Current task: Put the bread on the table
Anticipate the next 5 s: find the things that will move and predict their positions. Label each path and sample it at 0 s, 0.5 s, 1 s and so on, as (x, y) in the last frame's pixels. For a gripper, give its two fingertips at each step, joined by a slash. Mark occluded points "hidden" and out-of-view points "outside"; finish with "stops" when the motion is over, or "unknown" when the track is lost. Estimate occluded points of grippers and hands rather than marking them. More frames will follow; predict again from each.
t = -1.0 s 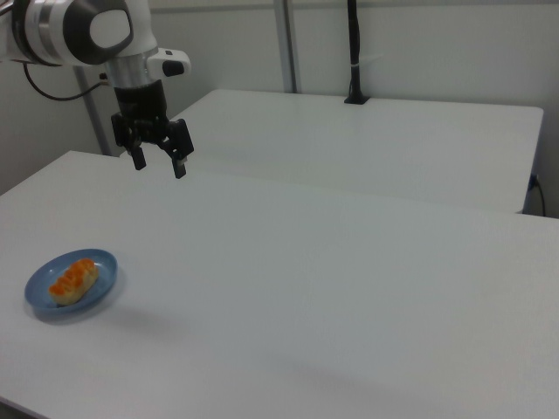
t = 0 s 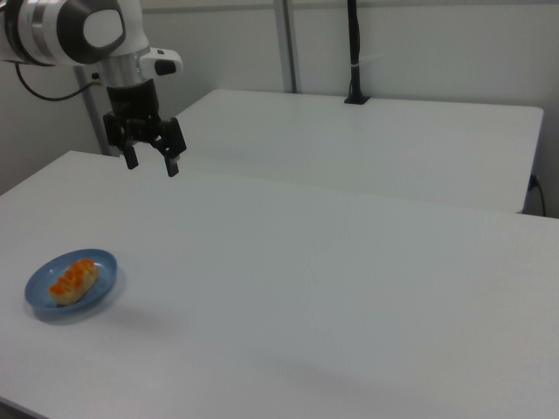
golden bread roll: (73, 281) (73, 281) (73, 281) (73, 281) (73, 281) (70, 283) (81, 270) (113, 236) (222, 266) (333, 303) (339, 305)
gripper: (172, 175)/(135, 169) (126, 187)/(88, 184) (86, 222)/(50, 220) (91, 258)/(61, 253) (85, 272)/(56, 266) (79, 283)/(54, 278) (75, 288)/(61, 285) (109, 238)/(95, 237) (250, 251)/(232, 250) (347, 307)/(328, 307) (358, 308)/(332, 307)

